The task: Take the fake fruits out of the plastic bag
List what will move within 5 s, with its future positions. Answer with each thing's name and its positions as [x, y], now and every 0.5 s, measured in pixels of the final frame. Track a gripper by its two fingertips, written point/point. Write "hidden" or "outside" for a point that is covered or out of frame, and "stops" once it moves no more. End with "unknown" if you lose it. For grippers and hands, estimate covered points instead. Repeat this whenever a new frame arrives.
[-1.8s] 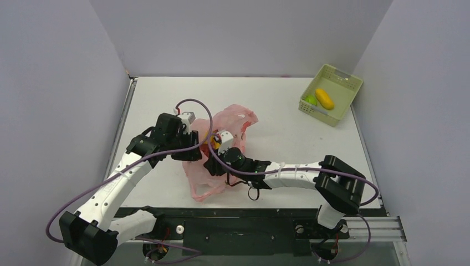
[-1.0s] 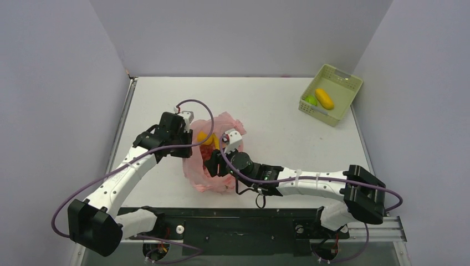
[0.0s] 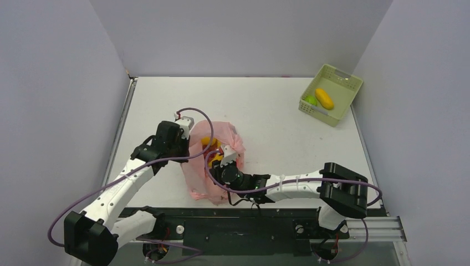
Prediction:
yellow banana: [217, 154] [217, 153] [218, 153] [218, 154] [219, 152] [225, 152] [232, 151] [257, 162] [297, 138] hidden [334, 107]
robot's right gripper: [210, 170]/[215, 168] [211, 156]/[218, 155] [213, 154]/[222, 154] [216, 153]/[224, 153] [218, 153]/[224, 153] [223, 157]/[229, 156] [231, 154]/[237, 152] [255, 163]/[260, 161] [299, 145]/[305, 147] [333, 99]/[338, 103] [343, 97]/[347, 100]

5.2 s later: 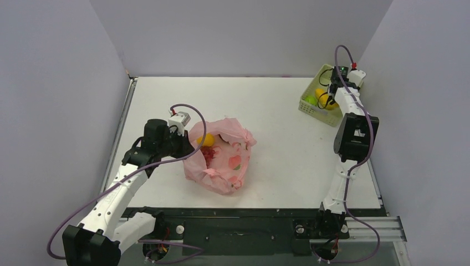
pink plastic bag: [218, 156] [218, 156] [218, 156] [222, 158] [223, 164] [221, 164] [218, 164] [215, 164] [214, 161] [219, 159] [220, 159]
bunch of red grapes: [209, 154] [209, 154] [209, 154] [210, 154] [212, 156] [213, 157] hidden hidden hidden [216, 163] [229, 160]
yellow pear: [206, 140] [206, 140] [206, 140] [209, 144] [214, 148] [214, 148] hidden hidden hidden [211, 151] [212, 154]
robot's left gripper: [194, 149]/[194, 149] [194, 150]/[194, 150] [194, 149]/[194, 149] [200, 152]/[200, 152] [210, 158]/[210, 158] [209, 158]/[209, 158] [209, 156]/[209, 156] [204, 157]/[204, 157] [207, 156]/[207, 156] stops
robot's right gripper: [340, 99]/[344, 102] [330, 100]/[342, 107] [305, 118]/[317, 125] [266, 163]/[277, 164] [232, 179]/[238, 175] [217, 165]/[224, 163] [207, 159]/[214, 157] [197, 164]/[209, 161] [201, 159]/[204, 158] [213, 151]/[213, 151] [227, 158]/[227, 158]

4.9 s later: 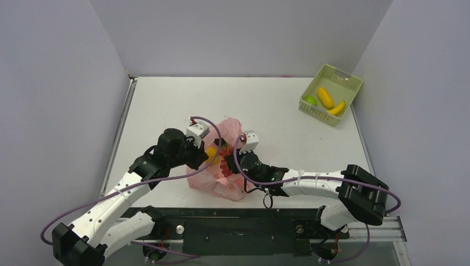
bunch of red grapes: [227, 162] [244, 147] [280, 157] hidden hidden hidden [336, 94] stops
robot's right gripper: [225, 157]/[226, 157] [245, 144]/[246, 144] [279, 155]/[280, 155] [310, 142]/[311, 142] [332, 105]/[333, 105] [346, 78]/[346, 78] [337, 83]/[345, 89] [303, 102]/[314, 108] [260, 146]/[271, 146] [223, 168]/[236, 163] [216, 157]/[227, 153]

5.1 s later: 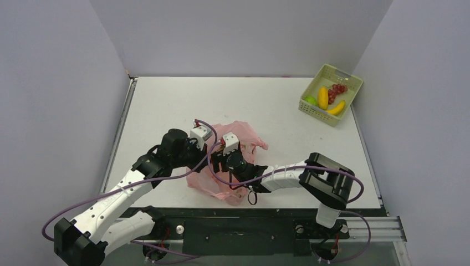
pink plastic bag: [223, 163] [218, 160] [208, 156] [213, 156] [220, 158] stops
yellow pear: hidden [209, 158] hidden hidden hidden [253, 162] [289, 156] [308, 143] hidden [328, 102] [327, 103]
robot's right gripper: [211, 158]/[224, 152] [199, 151]/[215, 144] [188, 143]/[202, 137] [204, 144]/[213, 141] [218, 152]/[229, 148] [243, 156]/[253, 154] [289, 147]/[298, 151] [319, 118]/[327, 126] [336, 89]/[343, 97] [346, 85]/[353, 92] [339, 86]/[352, 97]

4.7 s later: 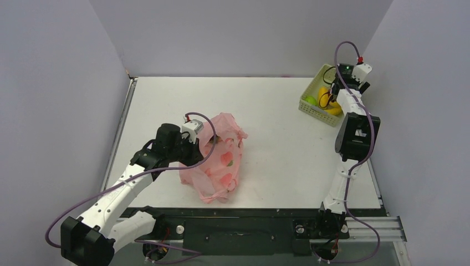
pink plastic bag: [214, 159] [221, 158] [226, 160] [228, 164] [229, 165] [225, 166] [222, 165] [227, 166] [231, 163] [234, 160] [239, 160]
robot's left gripper: [203, 158]/[203, 158] [209, 159]/[209, 159] [218, 167]/[218, 167] [218, 167]/[221, 170] [210, 156]/[216, 164] [183, 124]/[191, 123] [203, 128]/[205, 128] [223, 139]/[224, 138] [230, 143]/[231, 142] [232, 143]/[233, 142] [221, 137]/[223, 136]
robot's right gripper: [342, 85]/[354, 95] [336, 92]/[348, 103] [312, 107]/[325, 118] [278, 151]/[292, 156] [244, 172]/[256, 171] [228, 161]/[234, 159] [215, 157]/[222, 156] [218, 151]/[231, 151] [224, 147]/[240, 148] [228, 146]/[239, 146] [227, 144]/[240, 144]

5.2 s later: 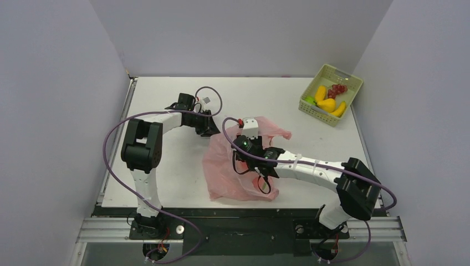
pink plastic bag: [241, 161] [243, 163] [262, 163] [277, 154] [229, 142] [249, 154] [247, 163] [257, 164] [252, 159] [229, 140] [226, 140]
robot's left gripper: [219, 135]/[221, 135] [219, 135]/[221, 134] [210, 129]/[213, 128] [202, 119]/[205, 118] [200, 118]/[203, 118] [200, 117]/[203, 116] [222, 118]/[225, 120] [242, 137]/[242, 140] [230, 127]/[230, 127] [215, 116]/[215, 116] [190, 109]/[195, 110]
robot's right gripper: [235, 149]/[248, 148] [248, 150]/[261, 147] [258, 139]/[272, 136] [247, 116]/[260, 114] [206, 131]/[213, 130] [244, 134]/[256, 132] [245, 148]/[256, 145] [244, 137]/[253, 135] [250, 157]/[258, 154] [257, 156]/[267, 154] [293, 104]/[305, 108]

